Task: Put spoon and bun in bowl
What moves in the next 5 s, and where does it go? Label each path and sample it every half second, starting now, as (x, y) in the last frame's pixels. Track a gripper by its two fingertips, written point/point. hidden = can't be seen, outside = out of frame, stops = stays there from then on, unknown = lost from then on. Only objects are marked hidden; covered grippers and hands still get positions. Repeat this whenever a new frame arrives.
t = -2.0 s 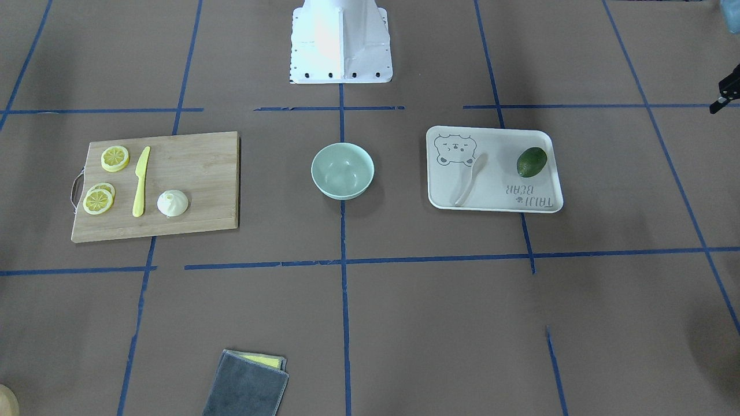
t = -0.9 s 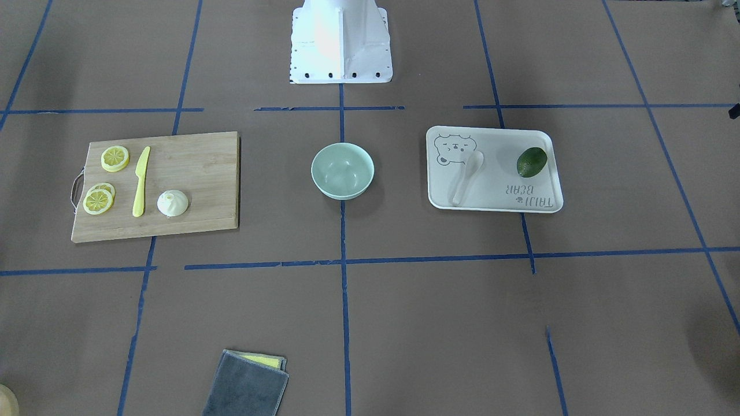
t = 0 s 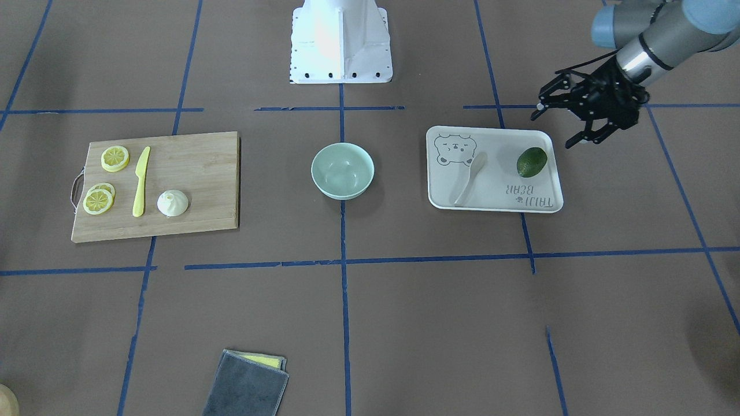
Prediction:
white spoon: (472, 177) (472, 177) (471, 177) (470, 176) (468, 176) (466, 178) (459, 178) (414, 176) (368, 173) (342, 174) (343, 179)
robot's left gripper: (566, 145)/(534, 119) (493, 154)/(461, 133) (482, 179)/(451, 162) (478, 194)/(451, 180) (473, 193)/(451, 181) (469, 190)/(456, 183) (456, 182)/(454, 181) (403, 171)/(401, 170) (346, 164)/(343, 164) (342, 177)/(339, 176) (364, 184)/(335, 177)

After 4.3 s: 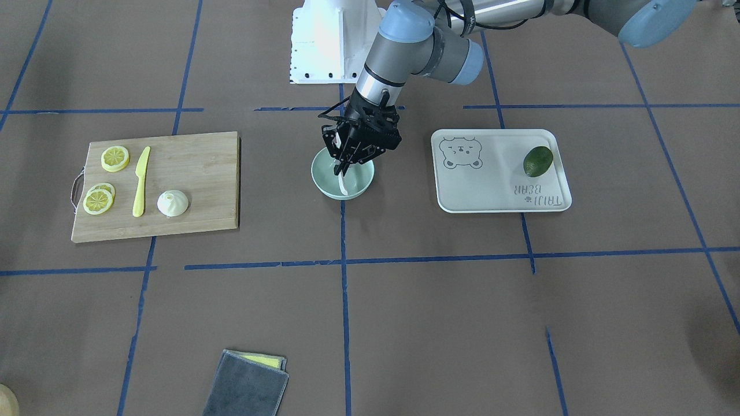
white bun: (172, 203) (172, 203) (172, 203) (172, 203) (172, 203) (172, 203) (172, 203) (175, 202) (180, 200) (195, 195) (275, 166)
robot's left gripper: (341, 173)/(338, 172) (354, 183)/(336, 179) (390, 182)/(350, 173) (456, 166)/(413, 155) (471, 164)/(427, 154) (471, 165)/(428, 154) (471, 165)/(428, 154) (469, 164)/(426, 154) (468, 163)/(425, 154) (468, 162)/(425, 151) (483, 143)/(440, 131)
robot's right gripper: outside outside (25, 122)/outside (153, 153)/(114, 161) (189, 177)/(150, 183) (197, 193)/(158, 198) (197, 202)/(160, 205) (195, 202)/(161, 206) (191, 204)/(170, 206) (196, 195)/(190, 195) (279, 167)/(274, 167)

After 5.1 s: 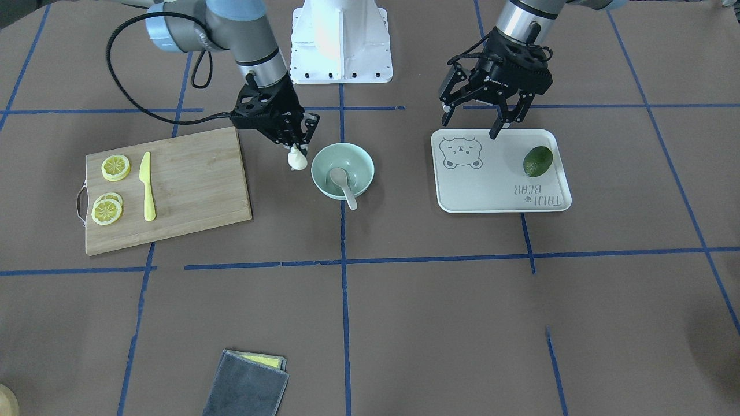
white bun: (297, 158) (312, 161) (326, 164) (338, 166) (336, 166) stops
robot's left gripper: (490, 137)/(446, 125) (497, 133)/(453, 120) (498, 134)/(454, 122) (500, 140)/(457, 129) (520, 143)/(477, 133) (580, 147)/(536, 132) (695, 142)/(649, 121) outside/(712, 117) outside/(721, 118) outside/(718, 112) outside/(726, 125)
robot's right gripper: (303, 157)/(298, 157) (335, 148)/(326, 148) (350, 152)/(329, 152) (349, 155)/(327, 154) (338, 157)/(313, 156) (264, 143)/(235, 143) (148, 140)/(110, 145) (3, 123)/outside outside outside outside

